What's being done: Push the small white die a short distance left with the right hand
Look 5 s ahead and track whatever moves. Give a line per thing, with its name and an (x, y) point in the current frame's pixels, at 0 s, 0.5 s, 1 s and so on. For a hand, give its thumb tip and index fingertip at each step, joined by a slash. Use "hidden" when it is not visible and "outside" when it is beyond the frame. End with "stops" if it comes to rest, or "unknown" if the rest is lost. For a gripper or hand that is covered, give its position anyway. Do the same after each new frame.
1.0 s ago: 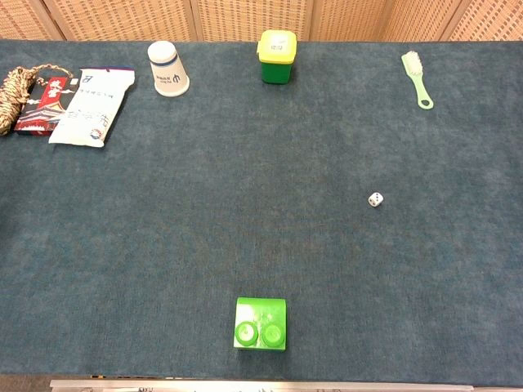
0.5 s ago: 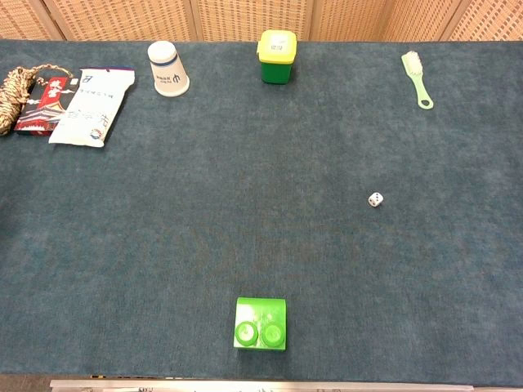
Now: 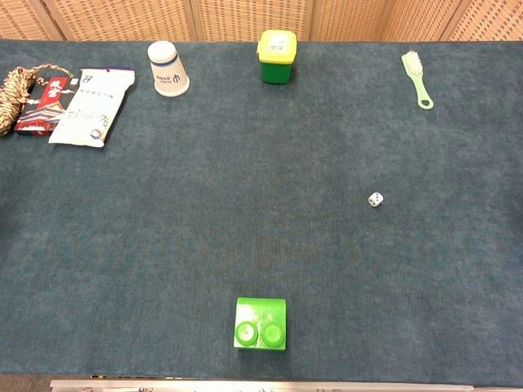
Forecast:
small white die: (375, 199) (375, 199) (375, 199) (375, 199) (375, 199) (375, 199) (375, 199) (373, 199) (365, 194) (352, 187) (344, 185)
five-fingered robot hand: outside (491, 161)/(467, 188) (472, 172)/(452, 199) (447, 179)/(433, 205) (425, 179)/(414, 203) (407, 183)/(396, 206) (399, 185)/(389, 207) (393, 184)/(386, 206) (387, 180)/(378, 201) (379, 176)/(362, 191) (370, 172)/(350, 187)

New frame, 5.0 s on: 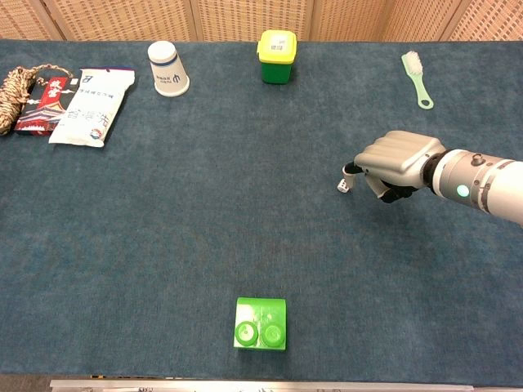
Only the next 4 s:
small white die: (344, 185) (343, 185) (343, 185) (343, 185) (341, 187) (337, 190) (333, 194) stops
five-fingered robot hand: (370, 172)/(350, 187) (373, 167)/(352, 181) (373, 166)/(354, 180) (371, 168)/(351, 182) (367, 170)/(346, 183) (363, 172)/(341, 186) (360, 173)/(338, 187) (392, 156)/(363, 167) (481, 119)/(440, 121)

